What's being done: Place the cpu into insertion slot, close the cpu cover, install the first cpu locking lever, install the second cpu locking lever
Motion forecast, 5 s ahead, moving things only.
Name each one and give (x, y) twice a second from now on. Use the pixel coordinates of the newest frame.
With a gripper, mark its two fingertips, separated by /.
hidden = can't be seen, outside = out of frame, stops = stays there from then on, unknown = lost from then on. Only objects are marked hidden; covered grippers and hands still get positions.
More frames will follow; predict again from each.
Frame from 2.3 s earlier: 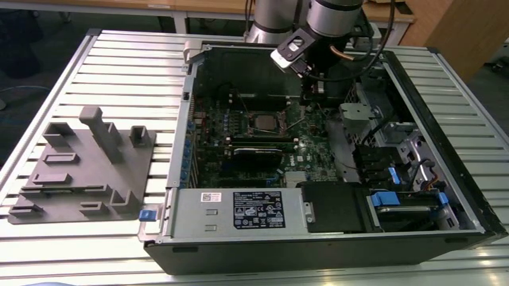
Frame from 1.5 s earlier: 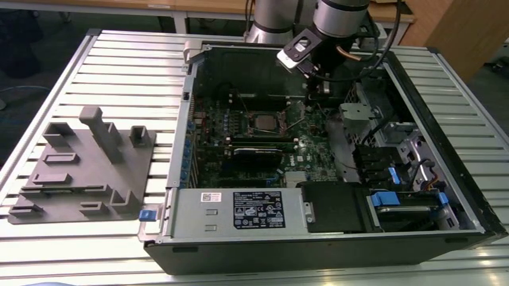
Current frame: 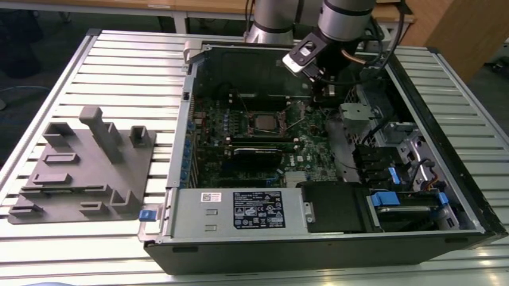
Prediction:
metal CPU locking lever: (296, 123) (296, 123) (296, 123) (296, 123) (296, 123) (296, 123) (296, 123) (292, 121) (287, 118) (283, 115) (280, 115)
gripper: (314, 111)/(314, 111) (313, 114)/(313, 114) (312, 116)/(312, 116) (312, 116)/(312, 116) (310, 116)/(310, 116) (309, 116)/(309, 116) (309, 116)/(309, 116) (304, 116)/(304, 116) (298, 116)/(298, 116) (291, 116)/(291, 116) (287, 116)/(287, 115)

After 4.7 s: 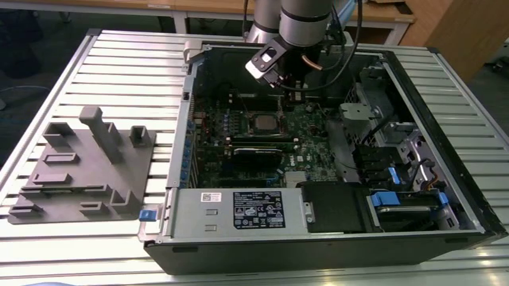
gripper: (289, 116)/(289, 116) (287, 116)/(287, 116) (287, 116)/(287, 116) (285, 116)/(285, 116) (284, 116)/(284, 116) (282, 116)/(282, 116) (274, 117)/(274, 116) (268, 117)/(268, 117) stops

